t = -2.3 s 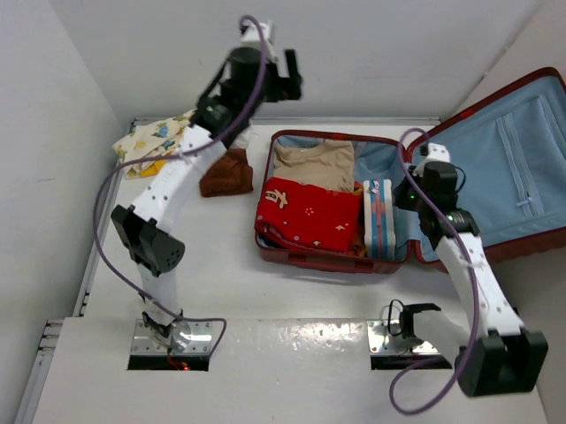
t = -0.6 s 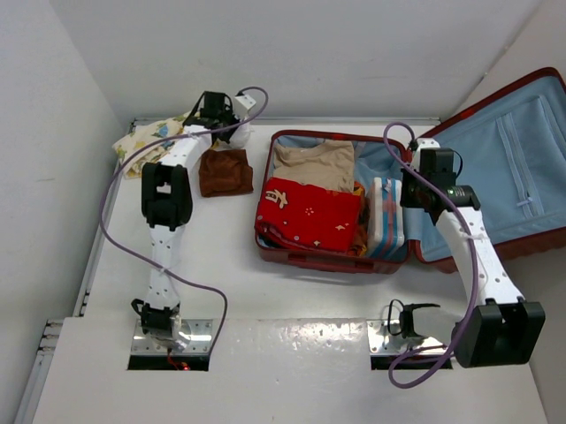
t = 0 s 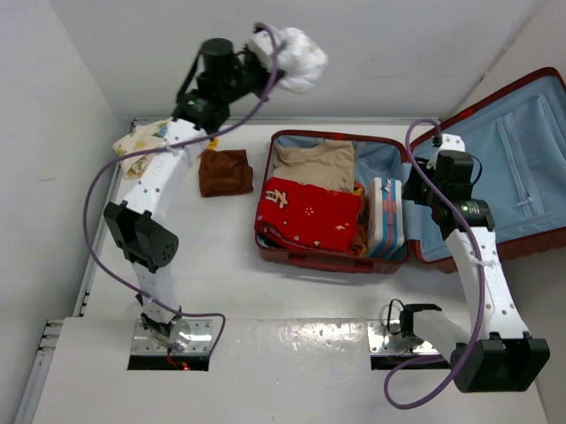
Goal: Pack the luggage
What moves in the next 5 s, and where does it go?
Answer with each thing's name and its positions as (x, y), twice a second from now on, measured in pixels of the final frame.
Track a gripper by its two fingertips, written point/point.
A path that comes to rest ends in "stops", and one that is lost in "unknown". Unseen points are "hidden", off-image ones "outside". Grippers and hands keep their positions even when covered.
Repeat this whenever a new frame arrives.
rolled white cloth: (298, 60) (379, 158) (379, 157) (378, 164) stops
cream and yellow patterned cloth: (167, 143) (167, 143) (167, 143) (167, 143) (167, 143) (167, 143) (167, 143) (164, 144) (154, 164) (148, 181) (145, 189)
brown towel: (225, 173) (225, 173) (225, 173) (225, 173) (225, 173) (225, 173) (225, 173) (225, 173) (224, 179) (225, 182) (227, 185)
robot's left gripper: (284, 73)/(284, 73) (365, 161)/(366, 161) (374, 167)/(374, 168) (364, 179)/(364, 180) (368, 159)/(375, 179) (259, 61)/(283, 73) (191, 126)/(212, 127) (185, 141)/(199, 141) (176, 166)/(176, 166) (170, 201)/(176, 202) (148, 170)/(174, 187)
robot's right gripper: (406, 186)/(423, 189) (428, 187)/(447, 194) (428, 198)/(448, 204) (427, 200)/(446, 206) (423, 200)/(442, 205) (405, 191)/(422, 194) (380, 190)/(397, 191) (381, 186)/(398, 187) stops

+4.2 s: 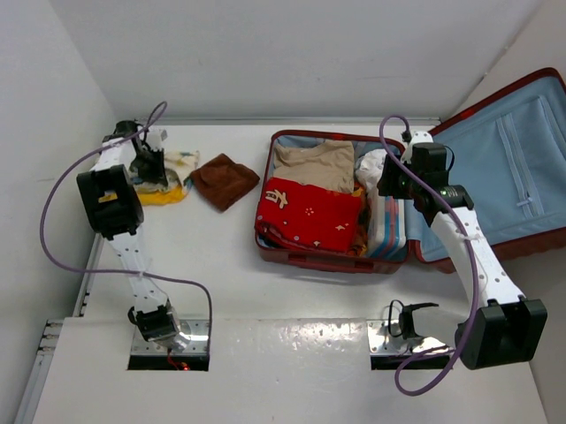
cream and yellow patterned cloth: (149, 177) (147, 184) (144, 191) (141, 198) (137, 197) (136, 178) (194, 141) (276, 127) (313, 145) (325, 166) (319, 185)
robot's left gripper: (168, 185)/(168, 185) (166, 195)/(174, 198) (169, 178)/(193, 196) (172, 187)/(196, 201) (175, 190)/(196, 202) (166, 173)/(168, 173) (212, 131)/(213, 131) (288, 98)/(288, 98) (320, 184)/(320, 184) (311, 195)/(311, 196) (310, 220)/(310, 220)
robot's right gripper: (379, 184)/(396, 185) (379, 182)/(396, 183) (378, 185)/(396, 186) (378, 186)/(395, 187) (381, 186)/(398, 187) (382, 186)/(399, 188) (383, 186)/(400, 188) (390, 187)/(408, 188) (394, 196)/(413, 197) (393, 199)/(411, 200) (390, 199)/(407, 200)

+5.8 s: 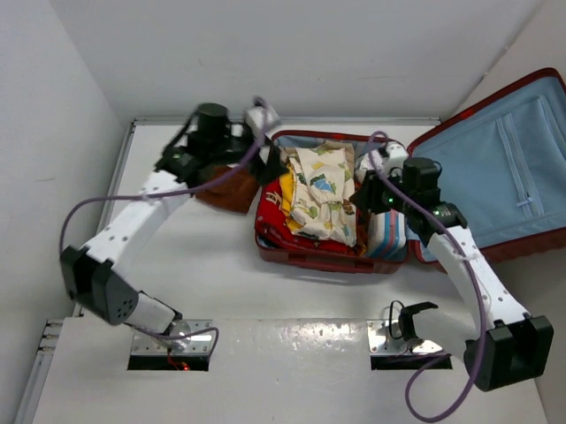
brown towel: (230, 187) (230, 187) (230, 187) (230, 186) (232, 172) (308, 126) (329, 163) (335, 177) stops
robot's left gripper: (276, 146)/(291, 172) (226, 168)/(251, 171) (230, 186)/(256, 190) (234, 190)/(249, 193) (235, 180)/(237, 180) (313, 127)/(315, 127) (332, 181)/(335, 183) (303, 165)/(320, 186) (294, 119)/(317, 139) (286, 121)/(310, 138) (276, 117)/(301, 132)
robot's right gripper: (350, 198)/(360, 196) (323, 235)/(330, 227) (328, 209)/(340, 199) (350, 199)/(364, 190) (374, 181)/(392, 177) (404, 152)/(427, 152) (445, 106)/(477, 107) (484, 99)/(521, 99) (548, 117)/outside outside outside

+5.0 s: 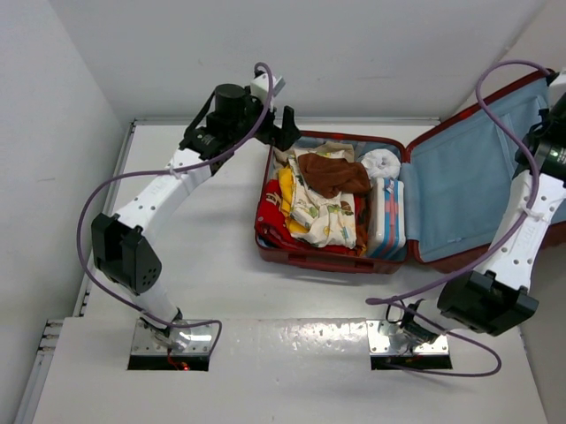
red hard-shell suitcase: (416, 184) (377, 172) (333, 187) (333, 188) (332, 188) (321, 182) (266, 152) (253, 151) stops
robot's left gripper: (276, 117)/(301, 132) (242, 110)/(271, 116) (190, 125)/(220, 120) (192, 147)/(220, 146) (170, 150)/(198, 145) (144, 172)/(165, 156) (125, 193)/(144, 170) (162, 214)/(177, 197) (191, 213)/(203, 201) (201, 209)/(205, 206) (205, 209)/(205, 209)
robot's right gripper: outside (429, 81)/(430, 80) (228, 193)/(244, 159) (399, 121)/(413, 119) (438, 227)/(438, 228) (388, 257)/(389, 257) (300, 233)/(300, 233) (317, 196)/(318, 196) (356, 203)/(359, 204) (348, 187)/(360, 188) (354, 180)/(365, 180)

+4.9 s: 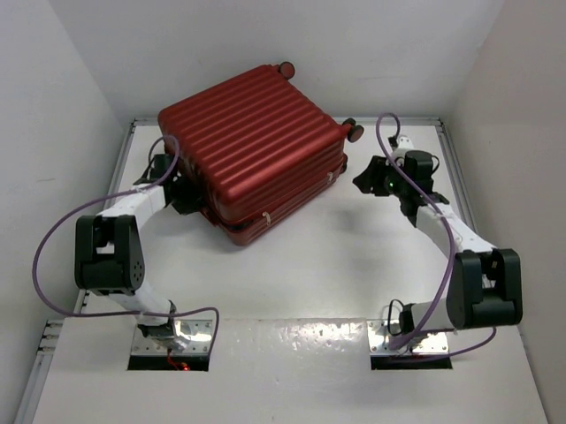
robot's left gripper: (205, 209)/(205, 209) (201, 210)/(203, 208) (194, 208)/(197, 207) (192, 206)/(195, 205) (192, 206)/(195, 205) (192, 206)/(195, 205) (192, 206)/(195, 205) (192, 206)/(195, 205) (192, 206)/(195, 205) (192, 206)/(195, 205) (188, 206)/(191, 204)
robot's right gripper: (354, 180)/(365, 180) (329, 199)/(338, 195) (328, 189)/(336, 186) (317, 207)/(324, 201) (316, 201)/(326, 195) (331, 187)/(340, 185) (330, 191)/(340, 187) (313, 200)/(325, 195) (317, 196)/(324, 193) (328, 193)/(328, 192) (338, 188)/(339, 187)

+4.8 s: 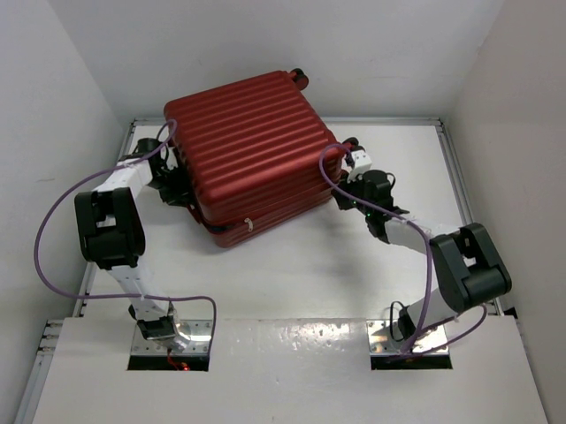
red hard-shell suitcase: (251, 155) (249, 152) (246, 145) (244, 140) (244, 140) (244, 140) (244, 140) (240, 144) (231, 154) (221, 167) (221, 167)
robot's left gripper: (189, 206)/(192, 205) (183, 201)/(186, 200) (177, 179)/(179, 178) (175, 178)/(179, 177) (175, 177)/(179, 177) (151, 166)/(175, 166) (126, 103)/(159, 110) (123, 121)/(156, 125) (111, 153)/(144, 147) (113, 170)/(142, 161) (120, 160)/(151, 153)
robot's right gripper: (333, 190)/(334, 190) (339, 183)/(339, 183) (330, 175)/(330, 174) (325, 159)/(325, 159) (316, 131)/(317, 131) (323, 130)/(330, 129) (354, 121)/(355, 121) (317, 161)/(318, 161) (304, 217)/(305, 217) (335, 200)/(342, 198) (337, 124)/(355, 109)

